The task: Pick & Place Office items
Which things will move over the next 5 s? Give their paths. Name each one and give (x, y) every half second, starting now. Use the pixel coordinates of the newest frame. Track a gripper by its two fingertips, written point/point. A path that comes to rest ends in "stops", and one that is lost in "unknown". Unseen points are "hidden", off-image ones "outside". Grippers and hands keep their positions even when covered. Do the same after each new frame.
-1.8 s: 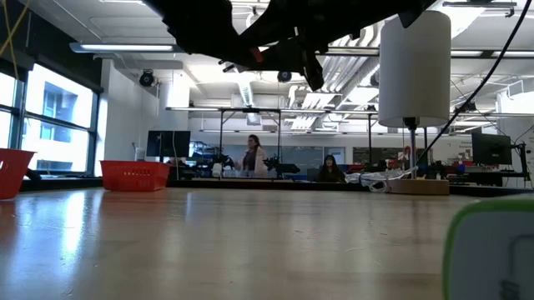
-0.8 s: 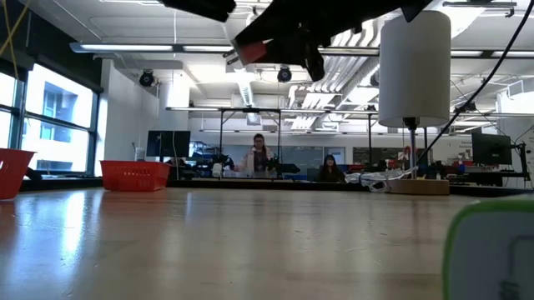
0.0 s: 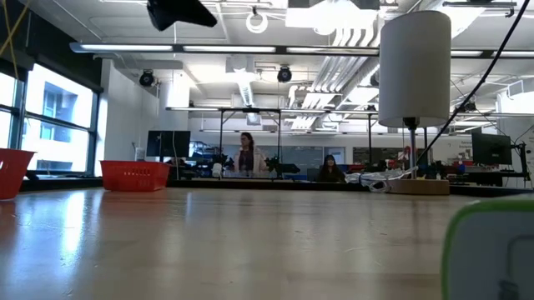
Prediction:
pink eraser: hidden hidden hidden hidden hidden hidden hidden hidden (221, 75) (177, 101) (141, 118)
robot's left gripper: (213, 24)/outside outside outside outside outside outside outside outside (227, 87)/(231, 82) (173, 110)/(179, 110) (133, 124)/(141, 125)
robot's right gripper: outside outside outside outside outside outside outside outside outside/(304, 20) (309, 77)/(311, 90) (309, 76)/(311, 91)

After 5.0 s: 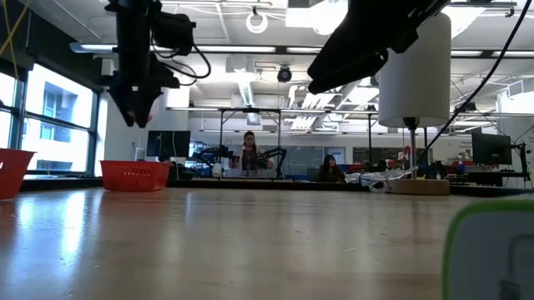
pink eraser: (141, 118) (133, 133) (136, 147) (138, 158) (137, 159) (137, 163) hidden hidden hidden hidden hidden
robot's left gripper: (133, 124)/(141, 125) (123, 138)/(132, 141) (125, 159)/(133, 162) (127, 165)/(135, 168) (126, 164)/(135, 167) (125, 164)/(137, 168) (125, 152)/(137, 157) (140, 115)/(152, 116) (147, 82)/(155, 79) (138, 29)/(138, 16) (148, 25)/(150, 11)
robot's right gripper: (309, 76)/(311, 91) (309, 76)/(311, 91) (309, 76)/(311, 91) (309, 76)/(311, 91) (310, 76)/(310, 91) (310, 77)/(310, 91) (309, 76)/(311, 91) (340, 74)/(326, 95) outside/(437, 85) outside/(532, 144) outside

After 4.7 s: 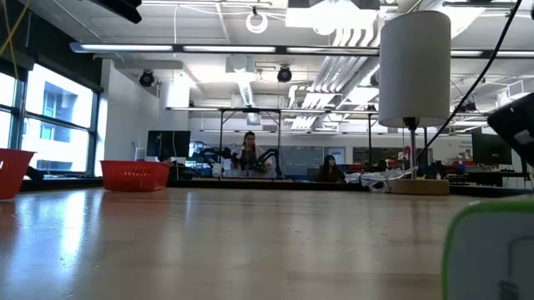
green and white tape measure: (506, 262) (506, 262) (506, 262) (506, 262) (506, 262) (506, 262) (506, 262) (506, 262) (506, 262) (493, 264) (490, 264)
robot's left gripper: (142, 20)/(141, 6) (173, 9)/outside outside outside outside stops
robot's right gripper: outside outside outside outside/(498, 279) outside/(449, 268) outside/(476, 292) outside outside outside/(433, 280) outside outside

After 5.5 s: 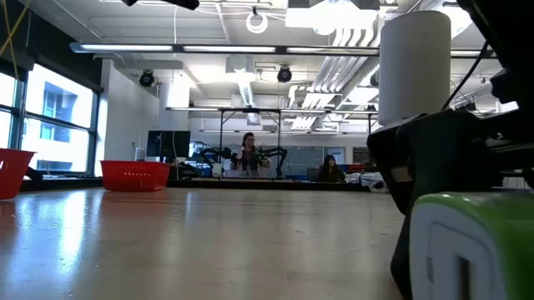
green and white tape measure: (490, 264) (490, 264) (490, 264) (476, 263) (462, 261) (453, 258) (463, 250) (405, 60) (338, 13) (277, 47) (241, 34)
robot's left gripper: (198, 4)/outside (200, 3)/outside outside outside outside outside outside (215, 16)/outside (252, 21)/(242, 13) (272, 36)/(259, 47) (248, 10)/(230, 34)
robot's right gripper: outside outside outside outside outside outside outside (385, 120)/(365, 121) (318, 23)/(317, 39) (255, 68)/(263, 79) (226, 59)/(235, 72)

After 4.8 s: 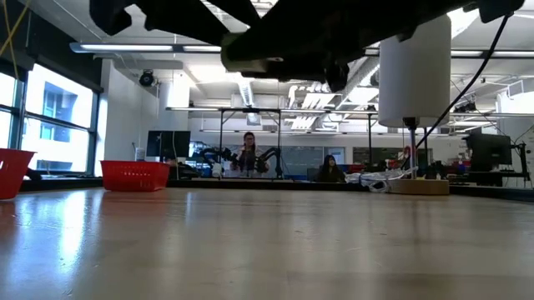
green and white tape measure: (249, 52) (228, 6) hidden hidden hidden hidden hidden (180, 42) (156, 77) (142, 122) (137, 154)
robot's left gripper: (259, 27)/(237, 46) outside/(218, 11) outside/(222, 9) outside/(235, 1) outside/(240, 2) outside outside/(239, 2) (200, 32)/(192, 42) (157, 79)/(159, 83) (140, 128)/(146, 130) (138, 153)/(144, 154)
robot's right gripper: (234, 63)/(244, 75) (214, 12)/(221, 30) outside outside outside/(226, 5) outside/(229, 17) outside/(261, 21) (286, 6)/(305, 47) (299, 8)/(316, 52) (328, 33)/(342, 71) (334, 49)/(348, 84)

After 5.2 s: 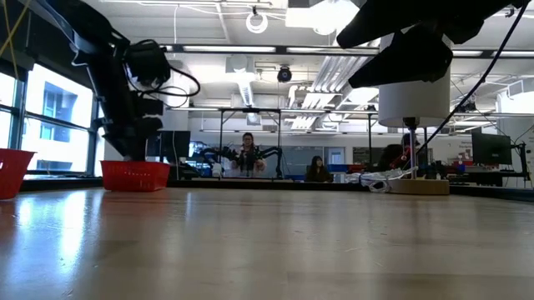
robot's left gripper: (134, 160)/(142, 162) (138, 162)/(146, 165) (149, 150)/(157, 152) (165, 127)/(170, 125) (168, 90)/(168, 88) (139, 24)/(139, 24) (106, 21)/(106, 21) (111, 35)/(111, 35) (126, 52)/(126, 52) (128, 67)/(128, 67) (126, 75)/(126, 75)
robot's right gripper: (337, 48)/(349, 85) (337, 48)/(349, 84) (337, 48)/(348, 83) (325, 44)/(339, 80) (330, 26)/(331, 35) outside outside (458, 34)/(458, 34) (455, 45)/(455, 45) (474, 38)/(474, 38) (432, 66)/(432, 66)

